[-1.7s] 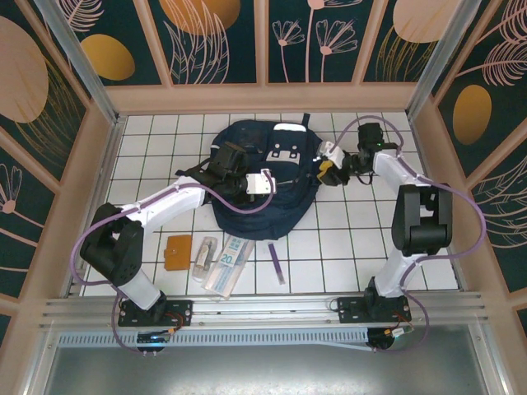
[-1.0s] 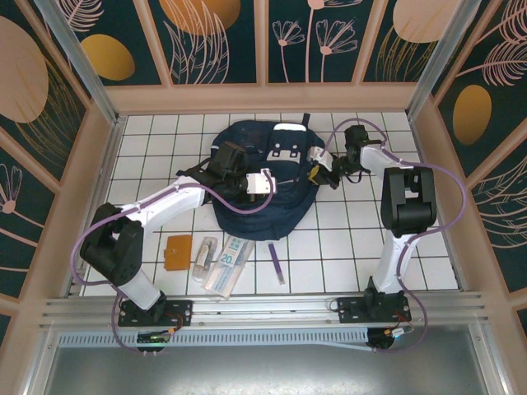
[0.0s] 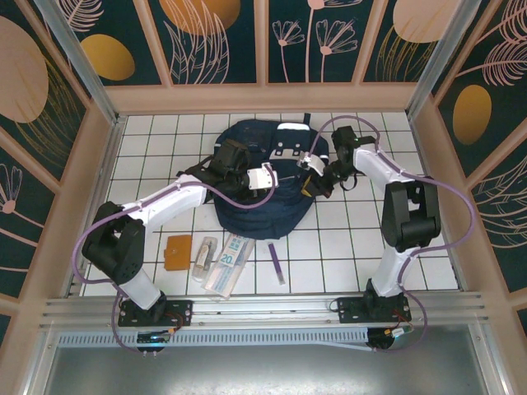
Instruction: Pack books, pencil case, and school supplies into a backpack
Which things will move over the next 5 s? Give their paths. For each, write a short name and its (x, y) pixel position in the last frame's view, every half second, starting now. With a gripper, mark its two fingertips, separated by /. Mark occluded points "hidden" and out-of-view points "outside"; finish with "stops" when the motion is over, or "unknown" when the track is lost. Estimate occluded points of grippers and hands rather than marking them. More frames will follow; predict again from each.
navy backpack: (269, 177) (274, 175) (278, 173) (280, 173) (279, 174) (278, 174) (278, 174) (275, 174) (274, 171) (274, 172) (274, 177)
left gripper: (255, 190)/(255, 194) (258, 187)/(257, 191) (260, 184)/(259, 188) (260, 184)/(259, 188) (259, 185)/(258, 189) (257, 187)/(256, 191) (257, 189)/(256, 193) (276, 178)/(271, 188) (284, 184)/(279, 192) (280, 194)/(277, 200) (265, 202)/(262, 208)
right gripper: (302, 192)/(304, 188) (290, 201)/(292, 196) (278, 210)/(279, 203) (278, 210)/(280, 202) (288, 203)/(289, 196) (297, 196)/(298, 190) (294, 197)/(295, 192) (289, 190)/(290, 186) (285, 182)/(287, 178) (284, 182)/(286, 178) (287, 191)/(288, 187)

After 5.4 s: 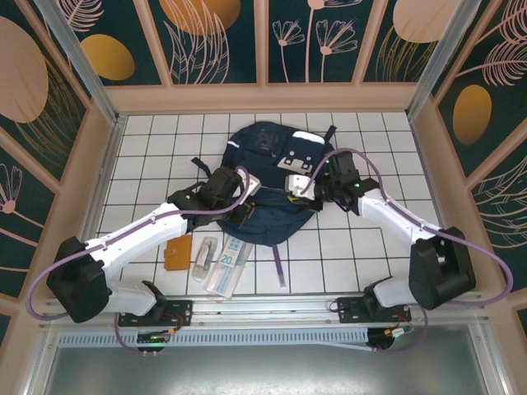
navy backpack: (275, 182) (280, 185) (284, 184) (286, 184) (289, 186) (291, 188) stops
purple pen: (278, 266) (285, 269) stops
left gripper: (253, 209)/(249, 215) (265, 209)/(260, 218) (258, 208)/(254, 214) (256, 206)/(253, 211) (260, 203)/(256, 209) (244, 192)/(242, 197) (239, 179)/(237, 183) (251, 178)/(249, 189) (272, 191)/(271, 212) (271, 191)/(268, 217) (273, 185)/(267, 222)
right gripper: (289, 199)/(290, 195) (283, 210)/(284, 205) (285, 209)/(286, 204) (282, 207)/(282, 203) (271, 210)/(273, 205) (280, 208)/(282, 199) (282, 207)/(291, 178) (306, 188)/(315, 161) (339, 163)/(341, 158) (333, 168)/(335, 162) (326, 170)/(328, 162)

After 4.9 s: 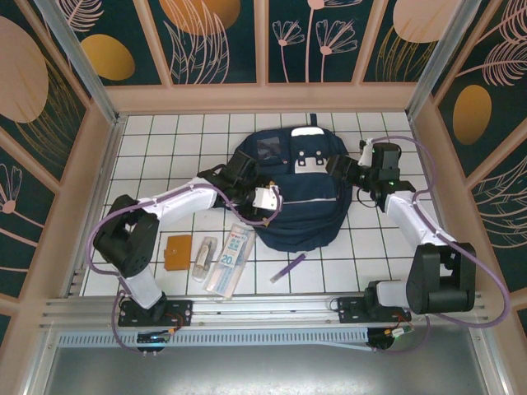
navy backpack: (295, 188) (295, 188) (294, 188) (296, 174) (296, 172) stops
clear ruler set pouch: (231, 261) (231, 261) (231, 261) (231, 261) (231, 261) (231, 261) (231, 261) (231, 261) (228, 262) (227, 253) (226, 245)
left gripper: (273, 184)/(267, 222) (275, 186)/(269, 222) (281, 191)/(275, 223) (280, 197)/(279, 202) (275, 155)/(274, 159) (264, 160)/(262, 167) (247, 170)/(245, 181) (243, 216)/(239, 229) (245, 224)/(226, 236) (245, 218)/(232, 227) (245, 212)/(239, 218)
right gripper: (327, 170)/(329, 162) (321, 171)/(324, 163) (319, 173)/(321, 165) (319, 173)/(321, 165) (323, 173)/(326, 163) (295, 207)/(299, 191) (263, 252)/(266, 229) (254, 256)/(251, 236) (255, 256)/(252, 240) (258, 249)/(257, 232) (262, 243)/(262, 224)

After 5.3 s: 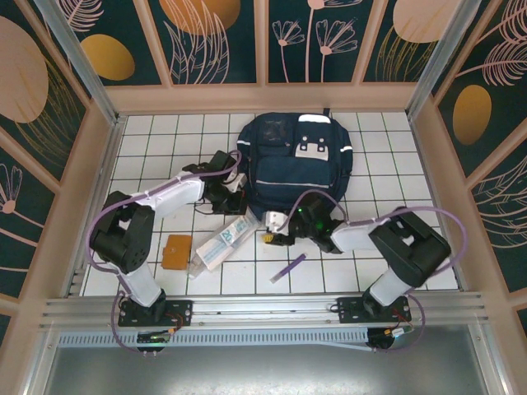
clear ruler set pouch: (226, 240) (241, 196) (254, 176) (293, 161) (351, 151) (362, 159) (362, 161) (361, 163) (349, 173) (317, 172) (301, 158)
left gripper: (245, 209)/(243, 213) (249, 166)/(248, 170) (256, 149)/(255, 154) (271, 159)/(270, 170) (284, 171)/(283, 189) (281, 172)/(281, 195) (280, 176)/(280, 194) (282, 180)/(282, 186) (289, 153)/(288, 157) (293, 137)/(291, 141) (302, 138)/(298, 143)
right gripper: (263, 239)/(265, 219) (259, 208)/(265, 191) (256, 190)/(260, 180) (288, 168)/(290, 163) (346, 155)/(349, 150) (357, 164)/(360, 159) (358, 165)/(360, 160) (357, 166)/(359, 161) (346, 175)/(349, 170) (316, 175)/(318, 171) (305, 165)/(305, 158)

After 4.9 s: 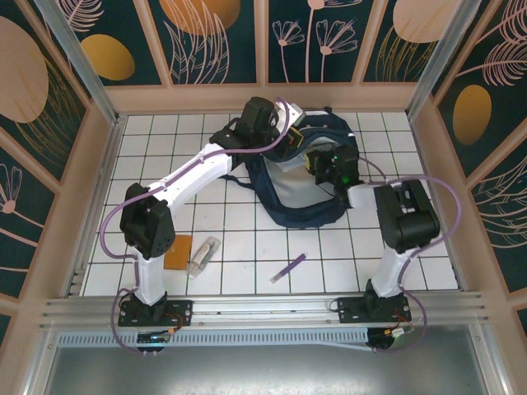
small orange notebook: (176, 252) (176, 252) (176, 252) (176, 252) (178, 251) (183, 247) (188, 238) (194, 224) (198, 213) (197, 210) (201, 203)
small clear plastic case: (203, 257) (203, 257) (203, 257) (203, 257) (203, 257) (202, 258) (201, 255) (212, 245) (215, 237) (215, 236) (208, 234)
left gripper: (301, 138)/(298, 143) (302, 137)/(299, 142) (282, 145)/(279, 157) (219, 184)/(212, 198) (183, 221)/(172, 236) (185, 229)/(173, 245) (192, 221)/(179, 237) (198, 207)/(184, 223) (201, 197)/(190, 212) (199, 194)/(189, 209) (206, 187)/(196, 201)
right gripper: (306, 165)/(306, 159) (301, 167)/(302, 157) (316, 174)/(321, 161) (271, 209)/(273, 187) (215, 240)/(209, 217) (195, 249)/(184, 231) (192, 244)/(183, 229) (198, 228)/(191, 216) (200, 218)/(194, 207) (199, 215)/(193, 204) (205, 208)/(200, 199)

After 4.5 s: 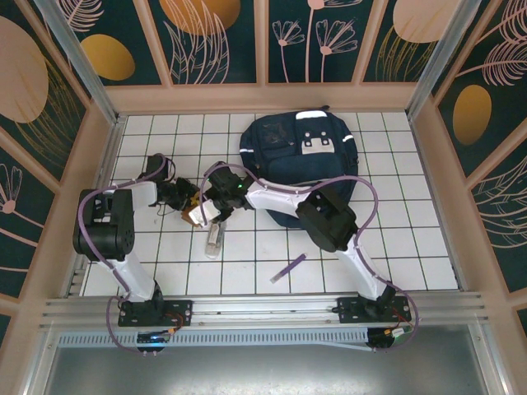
navy backpack: (300, 167) (300, 167) (300, 167) (300, 167) (300, 167) (300, 167) (300, 166) (301, 164) (304, 165) (309, 170) (309, 171)
small orange notebook: (197, 210) (201, 203) (208, 199) (252, 160) (361, 140) (383, 149) (364, 160) (340, 171) (325, 178) hidden hidden
left gripper: (199, 194)/(189, 209) (206, 187)/(196, 201) (209, 167)/(197, 183) (231, 136)/(227, 149) (298, 167)/(298, 185) (313, 180)/(313, 189) (314, 166)/(313, 171) (315, 147)/(314, 152) (318, 135)/(316, 139) (323, 133)/(320, 137) (318, 129)/(315, 135)
right gripper: (199, 215)/(193, 204) (205, 208)/(200, 199) (212, 204)/(209, 197) (257, 167)/(259, 162) (357, 150)/(361, 145) (377, 159)/(382, 154) (362, 168)/(365, 163) (343, 176)/(345, 171) (324, 179)/(326, 173) (307, 175)/(308, 168) (310, 175)/(310, 161)

